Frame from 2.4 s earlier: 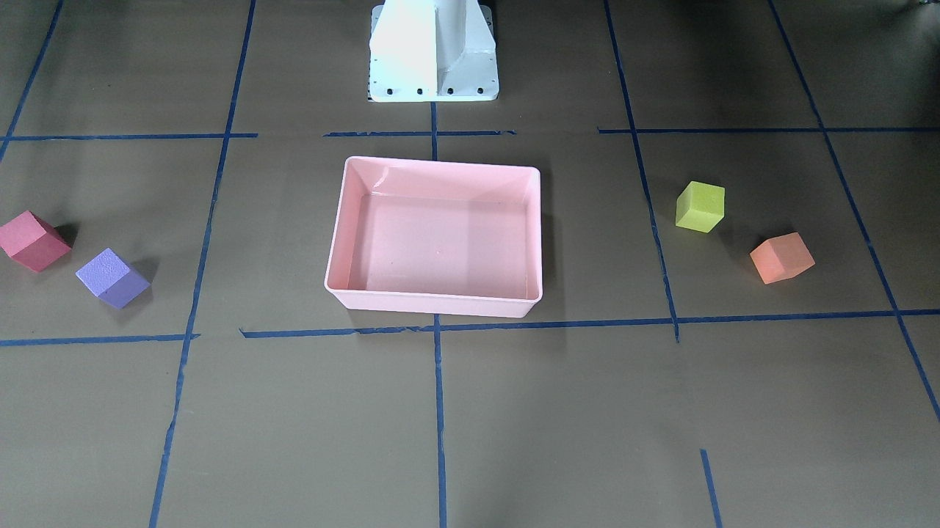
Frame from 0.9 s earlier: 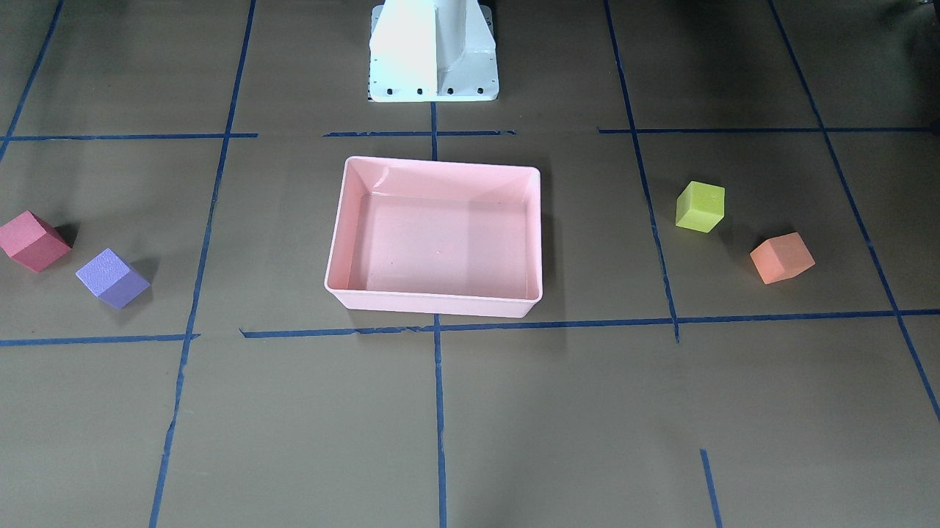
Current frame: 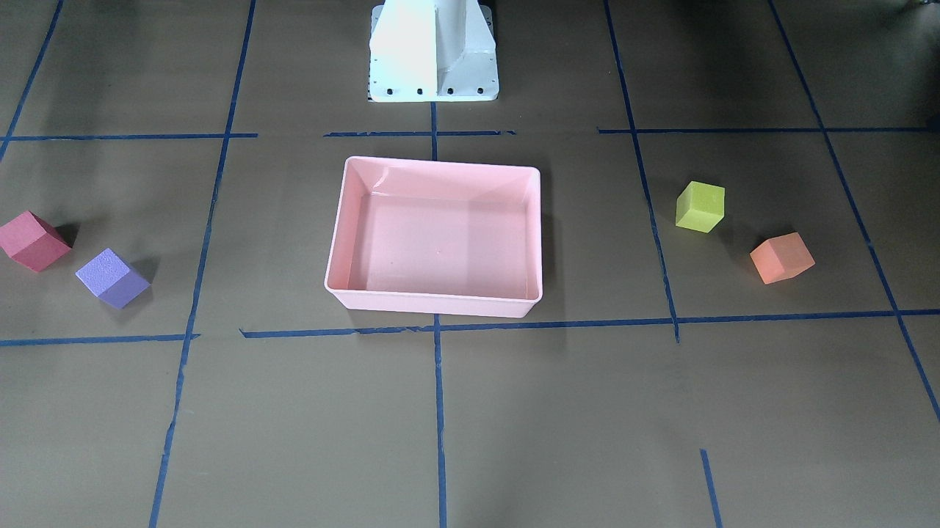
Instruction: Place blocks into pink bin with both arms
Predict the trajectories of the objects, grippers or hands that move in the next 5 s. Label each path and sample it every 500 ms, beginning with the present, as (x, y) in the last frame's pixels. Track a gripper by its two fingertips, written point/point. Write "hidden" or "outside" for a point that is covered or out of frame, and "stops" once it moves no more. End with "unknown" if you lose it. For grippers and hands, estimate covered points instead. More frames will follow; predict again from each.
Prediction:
red block: (34, 242) (34, 242) (34, 244) (34, 245) (37, 241) (52, 215) (168, 198) (303, 183) (390, 185) (415, 210) (439, 235)
robot's left gripper: outside/(927, 128) outside/(927, 128) outside/(927, 128) outside/(927, 127) outside/(927, 125) outside/(927, 125) outside/(919, 130) (912, 161)/(865, 146) (822, 183)/(778, 166) (774, 200)/(728, 183) (736, 207)/(690, 191)
robot's right gripper: outside (35, 194)/outside (47, 208)/outside (47, 219)/outside (50, 228)/(17, 251) (66, 201)/(34, 226) (149, 168)/(115, 193) (330, 158)/(297, 176) (423, 170)/(389, 183) (443, 190)/(404, 200) (442, 182)/(390, 196)

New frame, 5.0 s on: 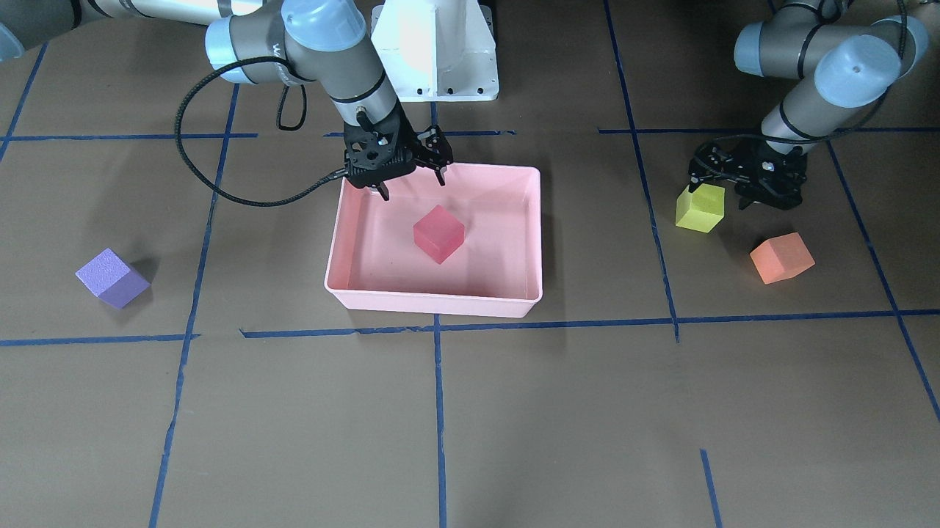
yellow block: (701, 207) (681, 207) (662, 207) (628, 202) (552, 189) (505, 206) (496, 220) (487, 234) stops
robot's left gripper: (737, 206)/(690, 191) (726, 212)/(680, 198) (710, 212)/(677, 204) (639, 206)/(612, 199) (560, 188)/(530, 183) (515, 207)/(486, 204) (506, 216)/(477, 214) (512, 217)/(462, 214) (514, 216)/(463, 214) (514, 216)/(464, 213) (517, 206)/(465, 200)
robot's right gripper: (442, 183)/(391, 197) (419, 173)/(367, 188) (358, 164)/(306, 176) (269, 179)/(216, 184) (174, 198)/(118, 203) (96, 232)/(37, 236) (96, 255)/(37, 263) (131, 258)/(76, 286) (134, 255)/(87, 294) stops

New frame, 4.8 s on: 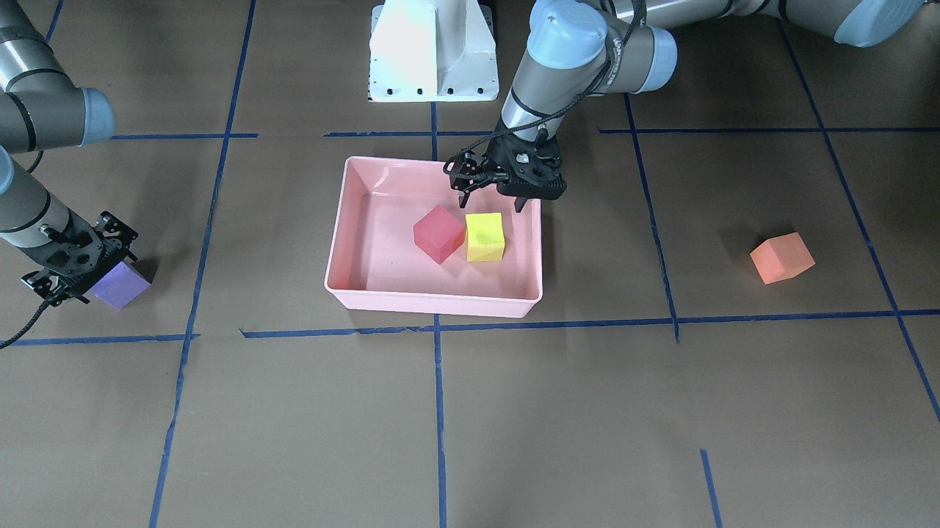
purple block: (113, 279) (120, 279) (226, 224) (335, 167) (371, 172) (394, 183) (396, 191) (397, 199) stops
robot's left gripper: (513, 212)/(462, 208) (554, 201)/(500, 195) (677, 221)/(622, 211) (780, 229)/(724, 215) (822, 229)/(769, 213) (826, 231)/(773, 216) (833, 245)/(783, 235) (837, 249)/(792, 251) (819, 244)/(779, 255) (798, 246)/(757, 255) (792, 264)/(757, 270)
robot's right gripper: (134, 260)/(90, 299) (135, 264)/(106, 290) (193, 204)/(156, 227) (357, 154)/(321, 166) (415, 163)/(380, 168) (415, 175)/(381, 179) (412, 181)/(377, 184) (421, 172)/(368, 177) (413, 162)/(359, 166) (407, 158)/(353, 163) (405, 159)/(351, 164)

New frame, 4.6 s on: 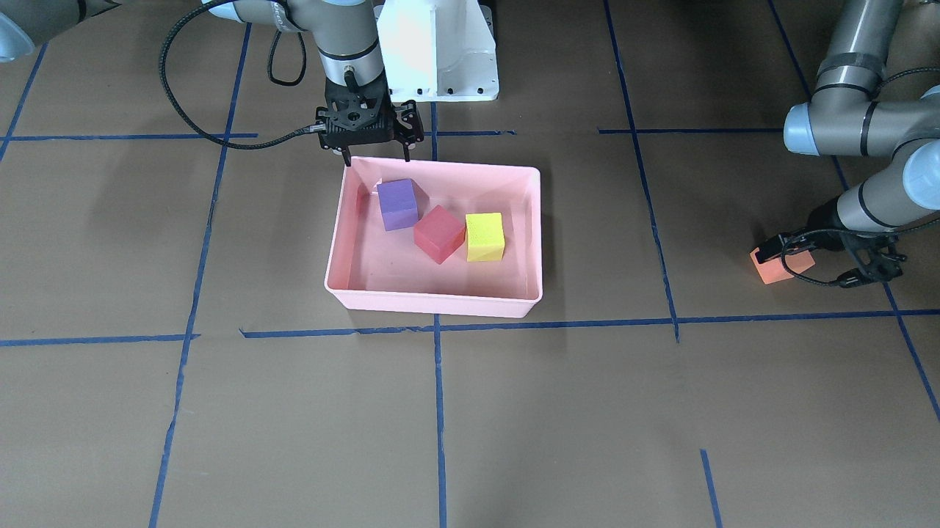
orange block: (783, 258) (766, 262) (720, 257) (603, 232) (486, 207) (468, 200) (465, 195) stops
robot's left gripper: (796, 251)/(756, 259) (792, 267)/(758, 273) (743, 266)/(716, 268) (582, 236)/(555, 239) (489, 210)/(461, 211) (483, 191)/(456, 193) (489, 177)/(448, 179) (530, 166)/(485, 166) (636, 174)/(591, 172) (789, 177)/(739, 168) (932, 174)/(871, 161)
robot's right gripper: (406, 158)/(353, 163) (404, 160)/(350, 164) (393, 154)/(338, 160) (364, 145)/(308, 151) (357, 147)/(300, 155) (356, 148)/(299, 155) (355, 148)/(299, 156) (338, 154)/(281, 160) (257, 159)/(195, 168) (112, 167)/(42, 180) outside

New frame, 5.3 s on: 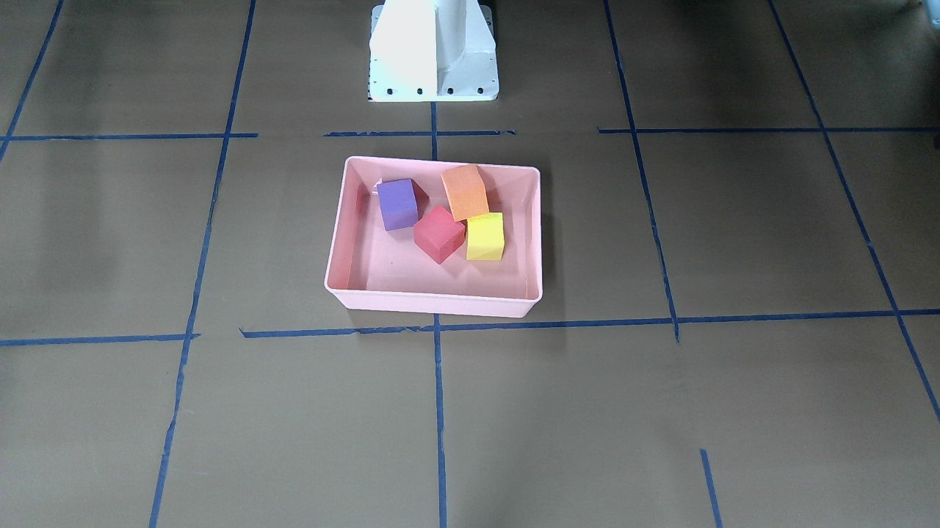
robot's left gripper: outside/(936, 147) outside/(934, 128) outside/(930, 119) outside/(927, 112) outside/(929, 113) outside/(932, 118) outside stops

